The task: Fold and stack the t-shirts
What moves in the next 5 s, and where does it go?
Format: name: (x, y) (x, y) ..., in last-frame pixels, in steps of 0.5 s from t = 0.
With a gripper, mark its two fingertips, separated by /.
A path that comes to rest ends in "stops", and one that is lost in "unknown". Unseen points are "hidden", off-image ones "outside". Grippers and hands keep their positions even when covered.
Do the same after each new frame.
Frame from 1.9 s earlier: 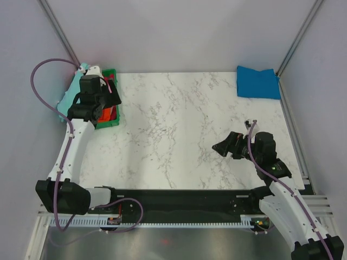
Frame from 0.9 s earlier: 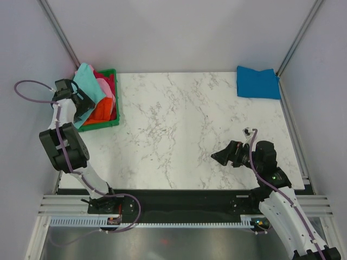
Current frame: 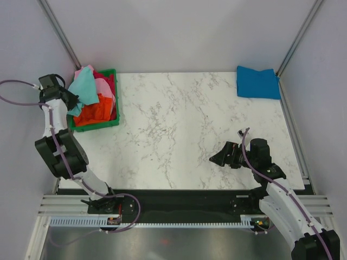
teal t-shirt: (83, 91) (120, 91) (177, 118) (190, 126) (190, 126) (188, 126) (187, 127) (187, 127) (187, 127) (185, 129) (181, 133)
robot's left gripper: (77, 102)/(77, 102) (114, 63)/(116, 63) (182, 138)/(198, 142) (146, 123)/(162, 120) (141, 148)/(155, 145) (139, 152)/(153, 150) (137, 143)/(151, 140) (137, 119)/(146, 115) (142, 112)/(148, 109) (143, 106)/(143, 106) (140, 112)/(140, 112)
robot's right gripper: (210, 159)/(220, 160) (210, 157)/(222, 159) (233, 128)/(248, 133) (209, 141)/(225, 144) (176, 124)/(193, 120) (186, 119)/(186, 119) (237, 119)/(257, 124) (226, 136)/(245, 140) (219, 142)/(236, 144) (205, 142)/(222, 140) (180, 137)/(191, 134)

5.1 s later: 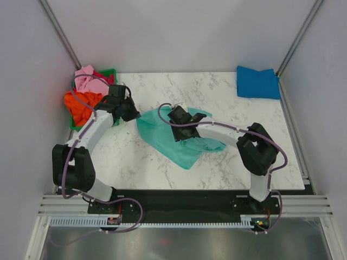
teal t-shirt: (179, 134) (180, 134) (174, 142) (166, 157) (165, 159) (165, 159) (165, 159) (166, 157) (177, 146) (203, 136) (213, 137)
robot's left gripper: (140, 116)/(140, 116) (138, 114)/(138, 114) (102, 82)/(102, 82) (124, 108)/(124, 108) (129, 131)/(129, 131) (129, 133)/(129, 133) (129, 133)/(129, 133) (129, 133)/(129, 133) (120, 107)/(120, 107) (84, 123)/(84, 123) (107, 71)/(107, 71)
robot's right gripper: (178, 138)/(188, 135) (186, 135)/(186, 135) (238, 93)/(238, 93) (229, 131)/(247, 133) (210, 153)/(220, 154) (207, 153)/(217, 155) (208, 154)/(217, 155) (213, 153)/(213, 153) (239, 97)/(239, 97) (333, 97)/(333, 97) (301, 38)/(301, 38)

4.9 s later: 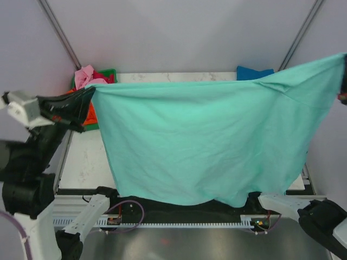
teal t-shirt: (214, 137) (206, 138) (198, 139) (194, 135) (190, 130) (188, 127) stops
robot's left gripper: (94, 83)/(94, 83) (129, 89)/(138, 89) (124, 96)/(139, 93) (148, 109)/(161, 107) (146, 107)/(158, 104) (136, 101)/(148, 96) (121, 116)/(137, 110) (119, 165)/(133, 155) (123, 166)/(132, 158) (129, 157)/(129, 157) (129, 151)/(129, 151)
robot's right gripper: (345, 50)/(345, 50) (219, 71)/(231, 71) (216, 80)/(234, 82) (222, 108)/(238, 111) (213, 103)/(228, 106) (201, 92)/(215, 96) (205, 92)/(221, 96) (200, 140)/(215, 142) (215, 140)/(232, 143) (225, 148)/(243, 155) (217, 170)/(235, 177)

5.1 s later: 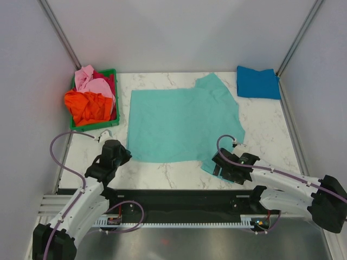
teal t-shirt: (188, 127) (188, 127) (187, 127) (187, 124) (187, 120) (187, 117) (188, 114) stops
robot's left gripper: (129, 152)/(129, 152) (129, 151)/(129, 151) (130, 151)/(130, 151) (129, 151)/(129, 151) (129, 142)/(129, 142) (128, 133)/(128, 133) (127, 127)/(127, 127) (129, 115)/(135, 112) (122, 113)/(133, 108) (126, 145)/(138, 137) (125, 143)/(137, 134)
robot's right gripper: (217, 173)/(233, 179) (221, 175)/(232, 181) (226, 176)/(226, 176) (225, 160)/(225, 160) (228, 132)/(228, 132) (225, 117)/(225, 117) (224, 114)/(224, 114) (220, 105)/(227, 108) (216, 112)/(227, 116) (228, 134)/(241, 141) (234, 130)/(243, 137)

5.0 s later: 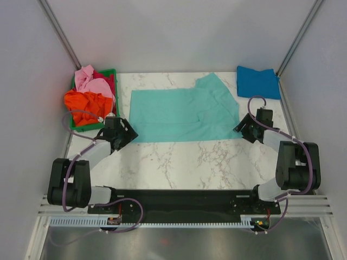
teal t-shirt: (188, 113) (188, 116) (189, 123) (189, 134) (189, 134) stops
robot's left gripper: (125, 143)/(137, 134) (132, 139)/(132, 139) (125, 137)/(125, 137) (121, 154)/(130, 145) (115, 141)/(128, 135) (112, 141)/(125, 135) (109, 141)/(122, 134) (108, 140)/(120, 134) (117, 131)/(129, 124) (129, 113)/(138, 109) (128, 109)/(136, 105)
robot's right gripper: (234, 130)/(243, 136) (238, 134)/(238, 134) (246, 140)/(246, 140) (244, 146)/(256, 160) (232, 110)/(247, 119) (215, 85)/(230, 88) (211, 90)/(223, 91) (216, 91)/(216, 91) (218, 97)/(218, 97) (217, 102)/(217, 102) (215, 103)/(215, 103)

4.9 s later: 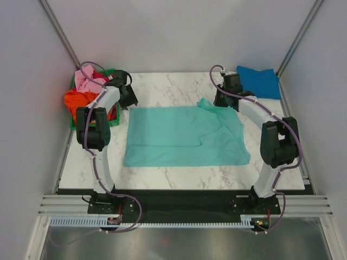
teal t-shirt: (187, 136) (187, 136) (186, 136) (185, 139) (184, 143) (184, 146) (184, 146) (184, 146) (179, 139) (182, 131) (183, 129)
robot's left gripper: (128, 109)/(136, 105) (131, 110)/(136, 108) (133, 110)/(133, 110) (131, 118)/(131, 118) (124, 121)/(124, 121) (126, 131)/(126, 131) (113, 146)/(127, 138) (132, 136)/(145, 131) (140, 141)/(153, 137) (167, 164)/(179, 161) (161, 171)/(176, 168)
robot's right gripper: (215, 103)/(215, 103) (215, 103)/(215, 103) (215, 104)/(215, 104) (222, 110)/(222, 110) (228, 124)/(228, 124) (233, 131)/(233, 131) (233, 139)/(246, 146) (217, 143)/(229, 148) (209, 122)/(222, 127) (185, 85)/(195, 89) (181, 85)/(192, 88)

